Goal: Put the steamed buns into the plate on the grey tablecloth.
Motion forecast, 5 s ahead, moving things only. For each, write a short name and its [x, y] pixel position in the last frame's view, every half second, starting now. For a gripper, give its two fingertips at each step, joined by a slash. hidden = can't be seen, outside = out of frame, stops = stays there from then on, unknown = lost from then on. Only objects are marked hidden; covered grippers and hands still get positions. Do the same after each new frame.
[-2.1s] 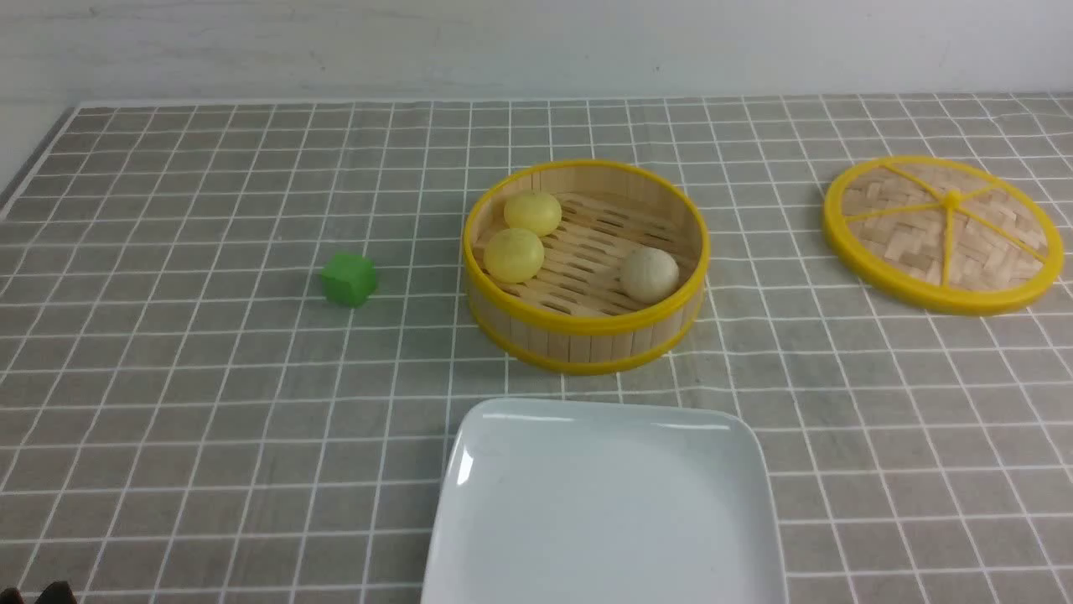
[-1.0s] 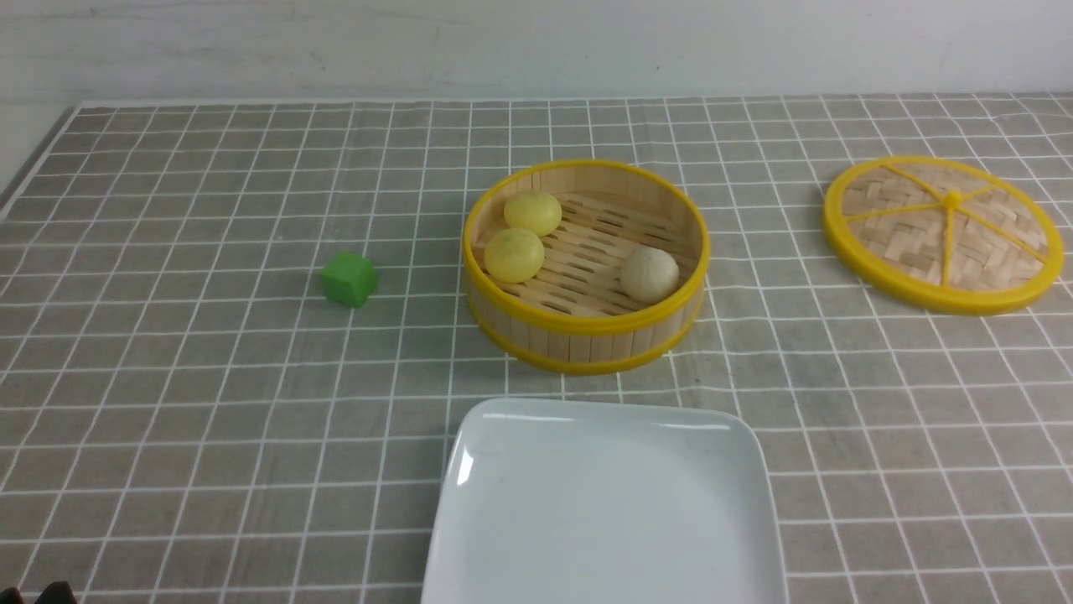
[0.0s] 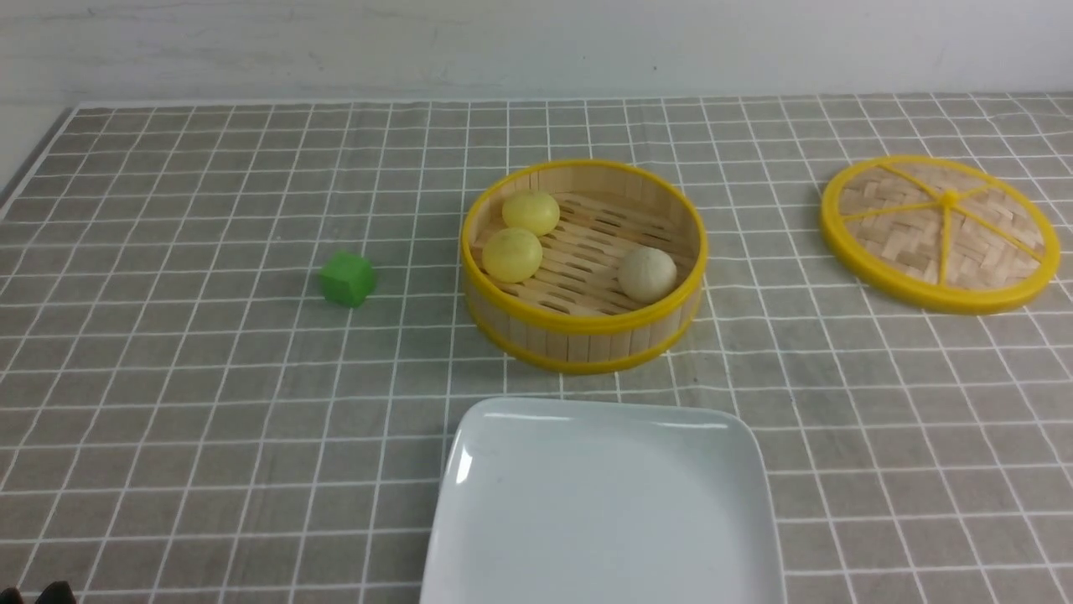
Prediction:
white steamed bun: [649, 275] [649, 275] [649, 275] [649, 275] [650, 275] [748, 216] [730, 322] [712, 427] [694, 532] stops
yellow steamed bun: [513, 255] [513, 255] [513, 255] [513, 255] [513, 255] [513, 255] [513, 255] [513, 255] [513, 255] [513, 255] [488, 296]
robot's left gripper: outside outside outside [53, 589]/[75, 566] [38, 555]/[51, 531] outside [117, 474]/[154, 457] [309, 322]/[354, 301] [465, 231]/[524, 230] [490, 242]/[544, 245] [508, 251]/[516, 251]
robot's right gripper: outside [848, 407]/[849, 407] [691, 257]/[712, 250] [617, 251]/[659, 234] [643, 257]/[646, 256] [729, 192]/[733, 190] [675, 501]/[706, 489] [808, 421]/[831, 410] [939, 514]/[939, 514] [922, 498]/[924, 497] [917, 501]/[921, 500]

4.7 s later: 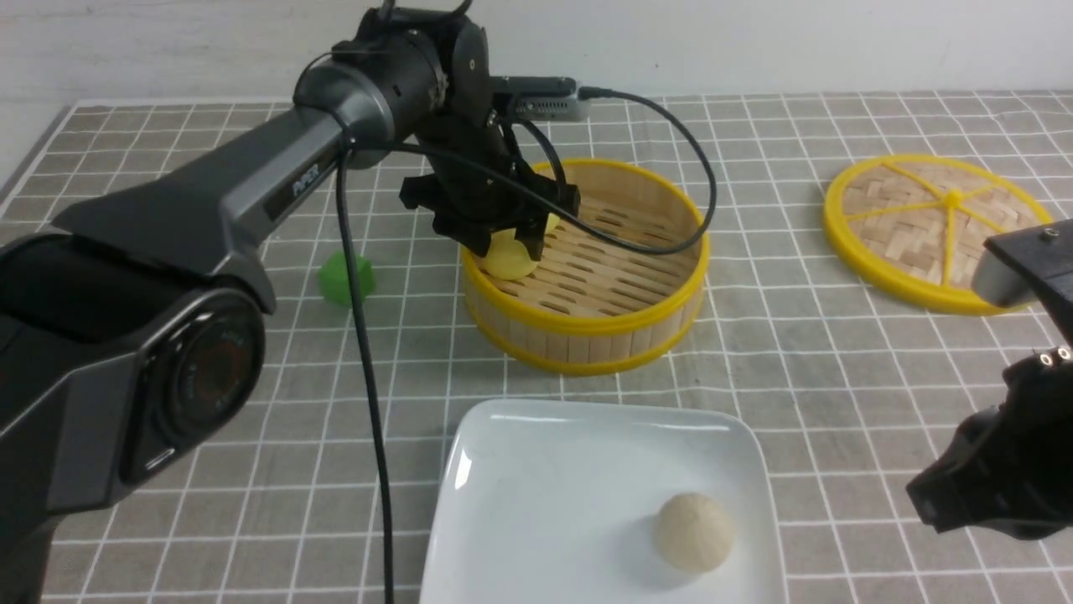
yellow steamed bun: [513, 255] [471, 324] [429, 392] [515, 487] [521, 562] stops
yellow steamed bun: [531, 213] [531, 213] [531, 213] [531, 213] [531, 213] [531, 213] [531, 213] [531, 213] [533, 218] [543, 177] [553, 136]
robot's left gripper: [489, 248]/[539, 252] [511, 199]/[514, 199] [431, 274]/[435, 274] [494, 478]/[512, 479] [495, 488]/[563, 488] [459, 190]/[512, 183] [523, 205]/[568, 200] [524, 214]/[561, 212] [532, 236]/[533, 236] [526, 194]/[528, 194] [548, 129]/[550, 129]
robot's right gripper: [918, 501]/[921, 500] [919, 503]/[923, 502] [959, 479]/[966, 476] [973, 450]/[982, 445] [970, 436]/[982, 431] [969, 437]/[983, 430] [954, 442]/[970, 435] [937, 450]/[954, 442] [922, 458]/[939, 451] stops

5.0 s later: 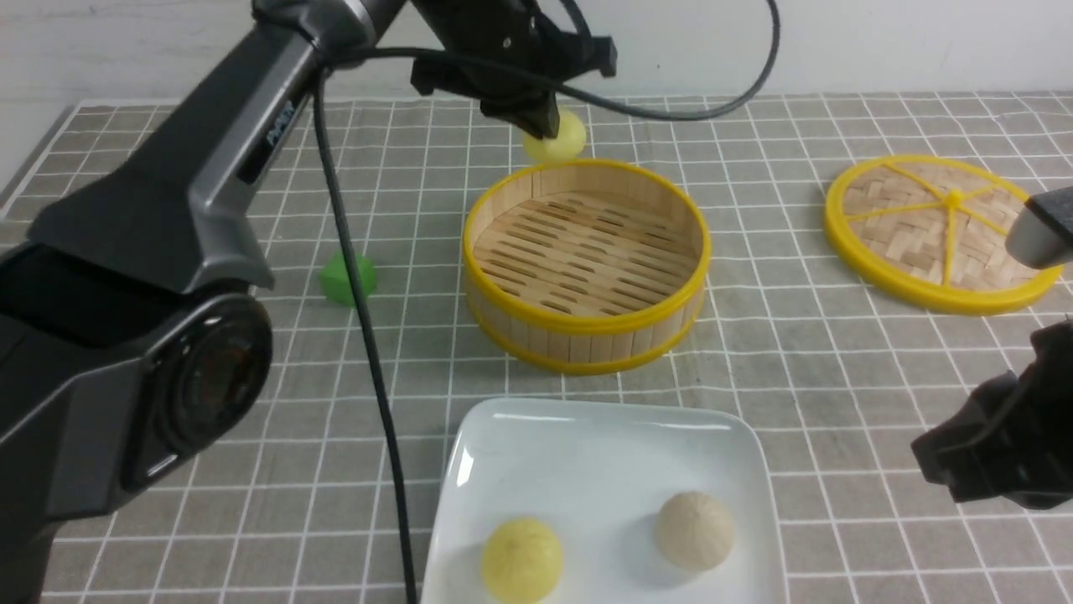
yellow steamed bun: [553, 136] [536, 306] [522, 450] [522, 480] [519, 487] stops
robot's left gripper: [548, 129]/[550, 129] [500, 134]/[503, 133] [514, 436]/[517, 437] [512, 475]/[527, 479] [486, 425]/[549, 441] [436, 397]/[437, 397] [441, 376]/[442, 376] [439, 374]/[441, 375] [429, 368]/[431, 369] [204, 294]/[209, 295] [202, 490]/[205, 491]
robot's right gripper: [919, 460]/[937, 452] [935, 438]/[956, 429] [982, 436]/[1005, 425] [1037, 480]/[1063, 467] outside outside outside outside outside outside outside

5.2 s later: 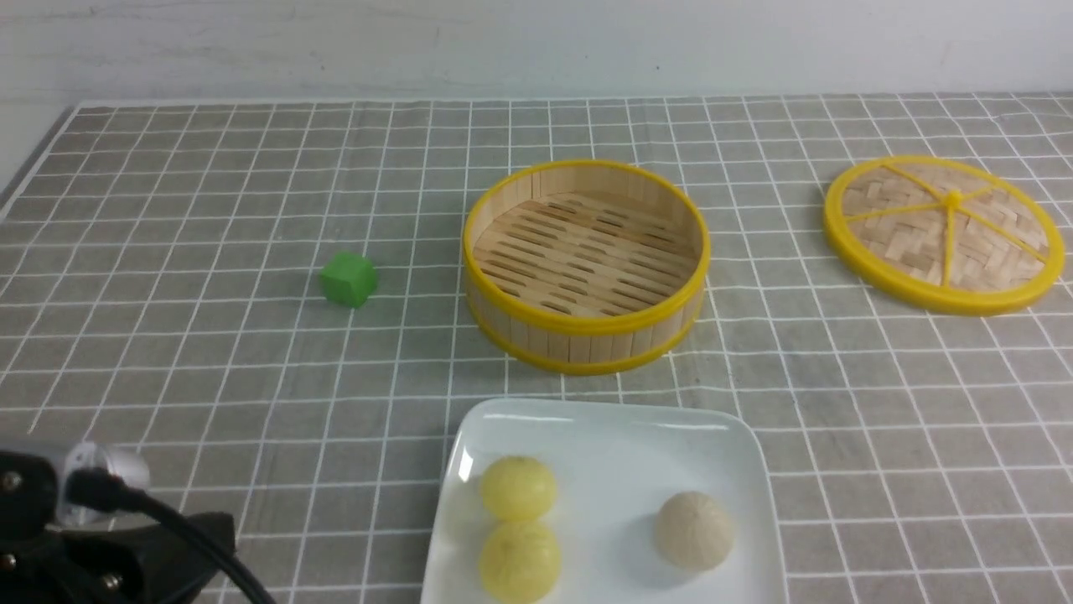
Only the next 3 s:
robot's left gripper: [221, 527]/[224, 527] [209, 558]/[215, 559] outside/[38, 602] outside stops

